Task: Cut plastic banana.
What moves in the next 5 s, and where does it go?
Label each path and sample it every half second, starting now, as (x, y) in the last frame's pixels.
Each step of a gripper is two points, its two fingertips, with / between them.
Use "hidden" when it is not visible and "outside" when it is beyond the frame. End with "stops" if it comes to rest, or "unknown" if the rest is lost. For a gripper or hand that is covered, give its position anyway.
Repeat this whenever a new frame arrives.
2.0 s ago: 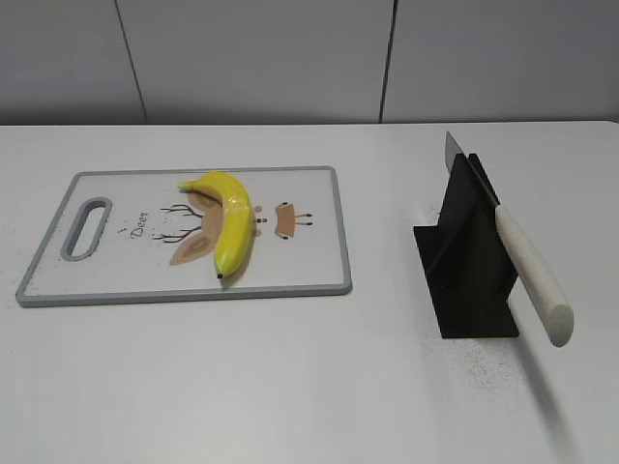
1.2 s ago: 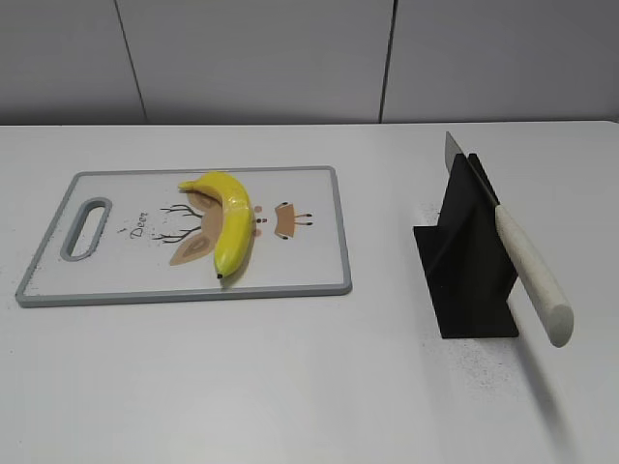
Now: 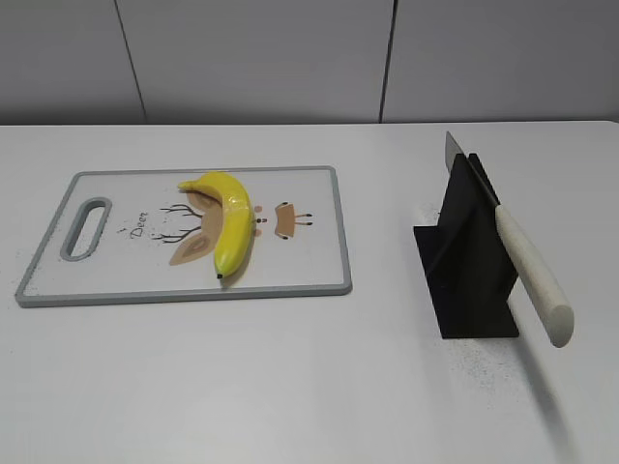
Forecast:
white-handled kitchen knife: (504, 231) (504, 231) (504, 231) (509, 216) (515, 201) (520, 186) (527, 117) (490, 35) (401, 23) (315, 60) (267, 109)
robot's left gripper: outside outside outside outside outside outside outside outside outside (5, 28)/(19, 79) (131, 96)/(127, 141)
robot's right gripper: outside outside (565, 262)/outside (501, 308)/(559, 304) (520, 315)/(540, 314) (531, 260)/(553, 261) (557, 169)/(579, 169) (543, 78)/(560, 71) (463, 52)/(473, 42) (385, 87)/(388, 76) (342, 127)/(342, 117)

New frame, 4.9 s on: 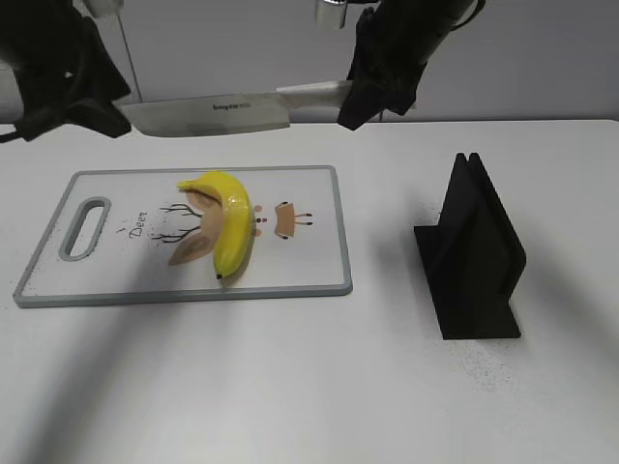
white-handled kitchen knife: (268, 107) (261, 115) (258, 119) (268, 167) (275, 189) (269, 155) (272, 113) (279, 72) (285, 31) (372, 49) (459, 67)
robot's left gripper: (123, 89)/(118, 135) (152, 108)/(151, 144) (159, 137)/(159, 139) (178, 166)/(178, 167) (195, 210)/(195, 212) (188, 189)/(188, 190) (173, 124)/(173, 125) (182, 71)/(196, 116) outside/(103, 21) outside/(4, 105) outside
robot's right gripper: (345, 126)/(346, 116) (334, 131)/(334, 120) (329, 124)/(329, 113) (343, 163)/(342, 153) (349, 219)/(349, 210) (344, 178)/(343, 168) (347, 116)/(346, 105) (344, 103)/(343, 92) (355, 61)/(358, 51) outside (499, 49)/(518, 46)

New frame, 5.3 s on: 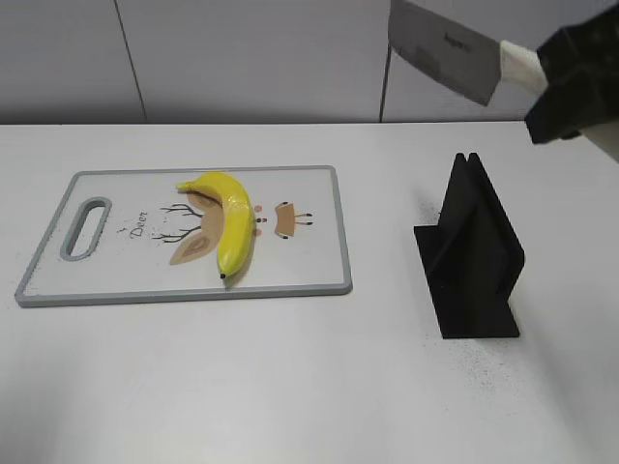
white-handled kitchen knife: (508, 77) (554, 147) (573, 162) (555, 167) (535, 176) (535, 174) (530, 188) (547, 167) (538, 167) (532, 175) (527, 185)
robot's right gripper: (540, 124)/(560, 121) (599, 221)/outside (615, 241)/outside (581, 223)/(602, 223) (546, 230)/(566, 230) (554, 224)/(574, 224) (544, 240)/(564, 240) (568, 219)/(590, 219) (555, 223)/(581, 222) (543, 240)/(568, 239) (541, 239)/(564, 237)

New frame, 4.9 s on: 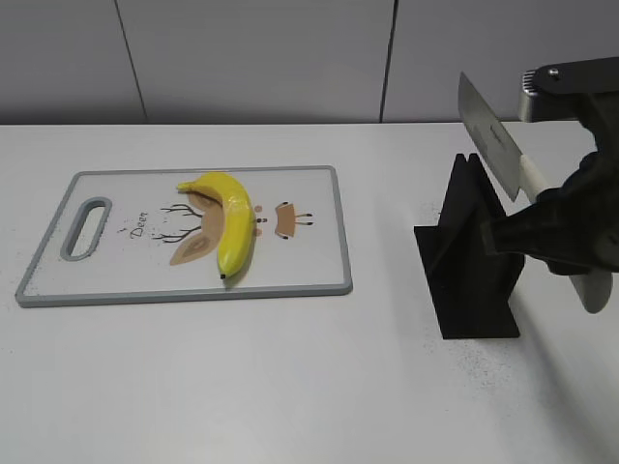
white-handled kitchen knife: (529, 186) (520, 182) (517, 188) (517, 193) (515, 206) (507, 229) stops
robot's right gripper: (541, 240)/(564, 238) (532, 237)/(554, 235) (525, 240)/(546, 238) (529, 244)/(551, 242) (523, 257)/(545, 256) (518, 281)/(546, 280) (485, 125)/(572, 117) (573, 91)/outside outside outside outside

